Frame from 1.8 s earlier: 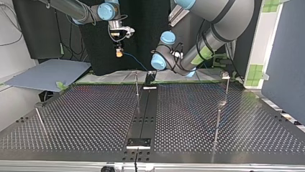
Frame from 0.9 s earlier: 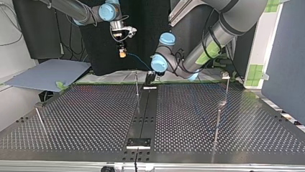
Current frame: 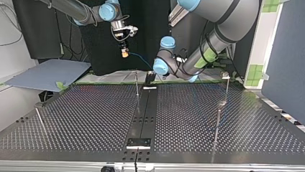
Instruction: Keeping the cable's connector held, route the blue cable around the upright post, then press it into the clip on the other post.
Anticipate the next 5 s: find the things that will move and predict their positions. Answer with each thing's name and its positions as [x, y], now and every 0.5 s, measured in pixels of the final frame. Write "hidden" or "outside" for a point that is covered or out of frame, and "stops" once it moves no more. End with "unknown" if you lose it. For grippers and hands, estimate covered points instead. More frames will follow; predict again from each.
robot's left gripper: [165, 75] [161, 79] [164, 77] [160, 74] [150, 70] [144, 68] [144, 69] [145, 71] [146, 69] [149, 68] [150, 68]

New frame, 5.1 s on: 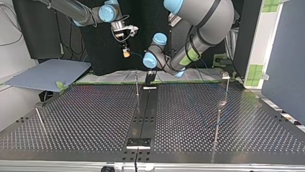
blue cable with connector: [193, 93] [192, 93] [191, 93] [191, 93] [190, 93] [189, 93] [187, 93] [185, 93] [184, 93] [183, 94] [181, 97]
robot's left gripper: [150, 68] [147, 70] [146, 73] [146, 74] [144, 75] [143, 79] [143, 77] [145, 78] [146, 79] [146, 82] [149, 85]
robot's right gripper: [127, 53] [123, 55] [119, 55] [119, 56] [116, 62] [112, 66] [108, 66] [106, 66] [105, 66] [104, 70] [101, 76]

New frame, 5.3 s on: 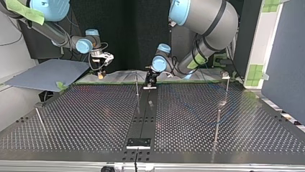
blue cable with connector: [180, 98] [181, 98] [183, 94] [184, 92] [184, 92] [184, 92] [184, 92] [185, 92] [187, 93] stops
robot's left gripper: [148, 86] [152, 84] [147, 76] [144, 68] [138, 65] [138, 65] [139, 66] [140, 65] [142, 62] stops
robot's right gripper: [102, 75] [103, 75] [103, 74] [103, 74] [103, 74] [104, 74] [104, 74] [105, 72] [111, 71] stops

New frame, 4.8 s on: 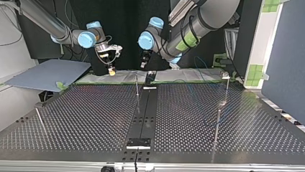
blue cable with connector: [189, 93] [190, 93] [191, 92] [192, 92] [194, 91] stops
robot's left gripper: [143, 63] [144, 64] [145, 65] [150, 68] [153, 77] [155, 73] [153, 70] [156, 68] [151, 67] [153, 65] [148, 67]
robot's right gripper: [113, 71] [113, 68] [116, 63] [118, 62] [124, 60] stops

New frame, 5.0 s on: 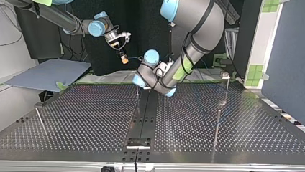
robot's left gripper: [148, 67] [147, 73] [149, 70] [151, 67] [150, 67] [150, 66] [150, 66] [152, 66] [153, 62] [147, 64] [144, 68]
robot's right gripper: [125, 59] [125, 59] [125, 59] [125, 60] [125, 60] [124, 60] [122, 62] [119, 62] [117, 62] [115, 62] [114, 67]

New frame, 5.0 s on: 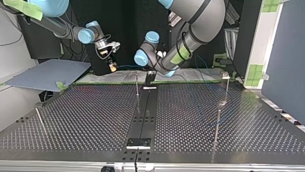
blue cable with connector: [189, 90] [189, 92] [188, 93] [188, 94] [187, 94] stops
robot's left gripper: [144, 68] [144, 74] [143, 79] [142, 82] [144, 84] [145, 84] [144, 84] [146, 85] [147, 84] [145, 81] [143, 77]
robot's right gripper: [114, 67] [113, 71] [112, 72] [112, 71] [112, 73] [111, 74] [111, 76] [109, 80] stops

